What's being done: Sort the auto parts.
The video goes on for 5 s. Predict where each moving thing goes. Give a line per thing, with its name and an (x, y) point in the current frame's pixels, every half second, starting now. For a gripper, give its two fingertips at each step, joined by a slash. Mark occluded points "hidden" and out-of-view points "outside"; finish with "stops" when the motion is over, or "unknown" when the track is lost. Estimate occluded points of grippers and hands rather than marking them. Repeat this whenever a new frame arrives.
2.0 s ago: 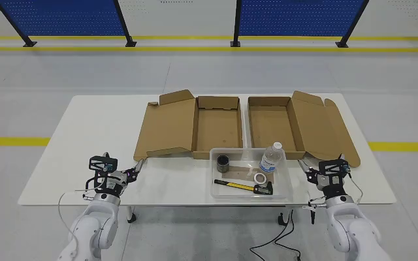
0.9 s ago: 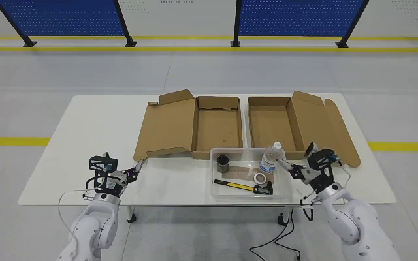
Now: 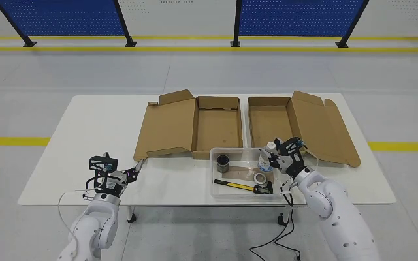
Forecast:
clear water bottle: (267, 158) (267, 156) (273, 159) (268, 159) (270, 155) (266, 151) (253, 159) (247, 144) (242, 130) (238, 122) (237, 122)
robot's right gripper: (260, 149)/(276, 140) (261, 147)/(275, 139) (263, 151)/(284, 139) (263, 146)/(275, 139) (267, 141)/(278, 134) (266, 135)/(277, 127) (258, 138)/(265, 132) (255, 110)/(267, 104) (237, 105)/(249, 100) stops

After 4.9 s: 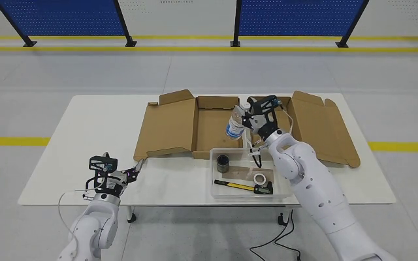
clear water bottle: (238, 122) (232, 124) (227, 127) stops
robot's right gripper: (236, 105)/(248, 100) (228, 105)/(240, 99) (222, 111)/(232, 106) (216, 115)/(238, 105) (214, 107)/(246, 94) (217, 117)/(254, 99) (216, 129)/(251, 110) (226, 143)/(263, 132) (227, 161)/(261, 151) (227, 160)/(251, 154) (225, 160)/(242, 155)

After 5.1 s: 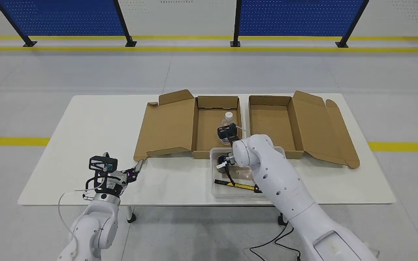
dark metal cylinder: (223, 164) (224, 166) (225, 165) (226, 159) (222, 150) (222, 140) (218, 132) (217, 138) (216, 143) stops
robot's right gripper: (225, 160)/(241, 156) (225, 162)/(239, 158) (231, 162)/(232, 162) (231, 155)/(232, 155) (227, 151)/(228, 151) (230, 137)/(231, 137) (222, 130)/(223, 130) (219, 135)/(220, 135) (216, 140)/(222, 138) (205, 133)/(219, 128) (214, 134)/(229, 129)

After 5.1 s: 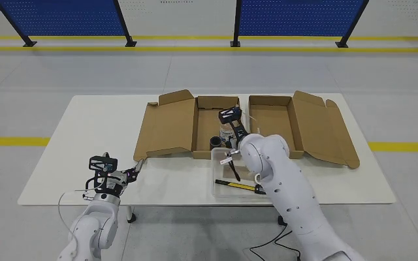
white ring: (261, 179) (261, 179) (261, 179) (261, 179) (261, 179) (260, 178) (258, 174) (247, 167) (231, 154) (248, 138) (289, 122)
robot's right gripper: (225, 139)/(240, 134) (255, 163)/(270, 160) (258, 171)/(270, 169) (261, 176)/(274, 173) (261, 177)/(273, 173) (261, 179)/(271, 175) (265, 177)/(265, 177) (249, 165)/(249, 165) (231, 154)/(232, 154) (250, 134)/(250, 134) (298, 125)/(298, 125)

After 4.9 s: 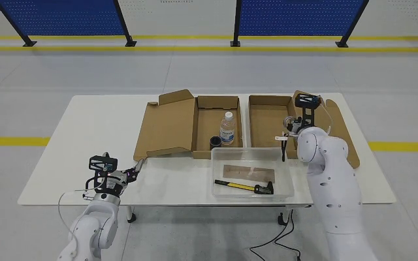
white ring: (289, 122) hidden hidden hidden (290, 141) stops
black and yellow caliper: (246, 187) (246, 187) (246, 187) (246, 187) (246, 187) (246, 187) (246, 187) (247, 189) (248, 183) (248, 183) (250, 178)
robot's right gripper: (295, 122)/(295, 122) (294, 137)/(294, 137) (282, 136)/(293, 137) (260, 135)/(276, 129) (251, 174)/(264, 161) (251, 186)/(266, 172) (253, 191)/(266, 178) (251, 192)/(264, 179) (253, 180)/(269, 167) (254, 190)/(266, 178) (254, 182)/(268, 172)

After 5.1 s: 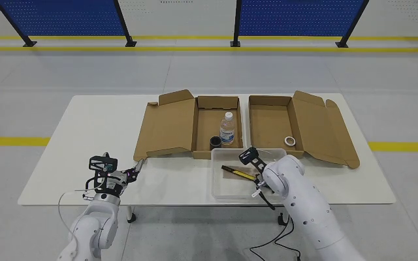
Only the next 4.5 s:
black and yellow caliper: (251, 177) (250, 178) (250, 178) (249, 177) (246, 174) (245, 162) (246, 147) (247, 132) (265, 121) (278, 124)
robot's right gripper: (254, 181)/(268, 171) (253, 185)/(270, 171) (255, 186)/(269, 171) (255, 183)/(260, 178) (251, 182)/(257, 177) (248, 173)/(254, 169) (240, 166)/(246, 162) (241, 151)/(247, 148) (278, 120)/(285, 122) (278, 130)/(284, 133)

